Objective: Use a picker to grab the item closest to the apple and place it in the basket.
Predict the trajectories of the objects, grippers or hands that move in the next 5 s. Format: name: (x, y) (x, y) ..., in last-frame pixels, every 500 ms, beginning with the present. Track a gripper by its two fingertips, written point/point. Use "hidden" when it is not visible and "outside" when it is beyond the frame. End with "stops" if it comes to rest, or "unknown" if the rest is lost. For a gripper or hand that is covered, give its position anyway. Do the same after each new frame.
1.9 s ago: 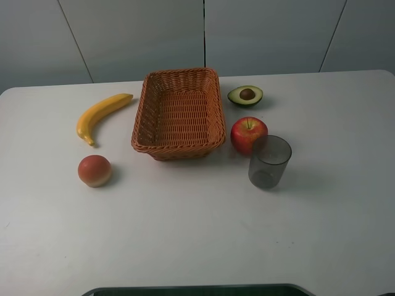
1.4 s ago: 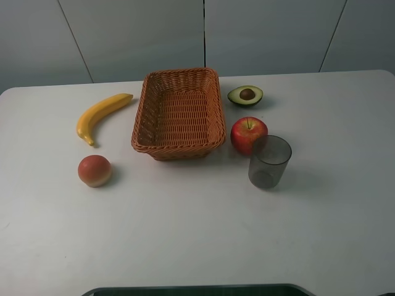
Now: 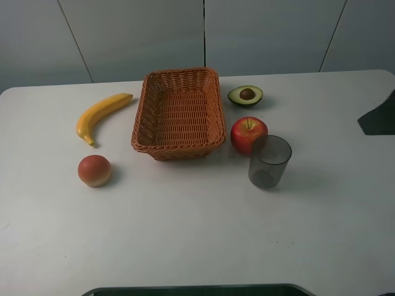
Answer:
gray translucent plastic cup: (269, 162) (269, 162) (269, 162) (269, 162) (269, 162) (269, 162) (269, 161) (269, 161) (269, 160) (273, 158) (249, 135)
black robot gripper: (362, 128)/(394, 131) (319, 149)/(353, 147) (277, 169)/(311, 164) (256, 179)/(289, 172) (250, 181)/(281, 176) (244, 186)/(269, 180) (243, 183)/(270, 174) (244, 177)/(274, 165) (244, 176)/(275, 163) (248, 172)/(281, 160) (220, 147)/(253, 137)

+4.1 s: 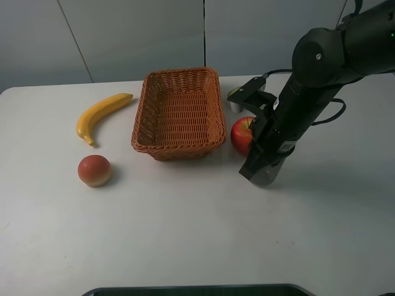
gray translucent plastic cup: (269, 160) (272, 157) (241, 129) (210, 100) (179, 72) (180, 80) (180, 88) (185, 97) (190, 98) (185, 97) (178, 99)
black robot gripper: (244, 176)/(275, 163) (247, 170)/(281, 158) (212, 140)/(245, 130) (176, 110)/(209, 102) (140, 80)/(173, 73) (142, 90)/(174, 84) (144, 101)/(175, 94) (154, 111)/(196, 86) (155, 96)/(208, 61) (174, 87)/(217, 71) (258, 98)/(309, 94)

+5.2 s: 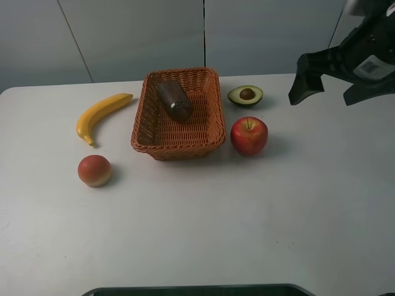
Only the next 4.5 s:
gray translucent plastic cup: (175, 101) (168, 102) (164, 104) stops
black robot gripper: (293, 102)/(347, 103) (376, 103)/(393, 104) outside outside outside outside outside outside outside outside

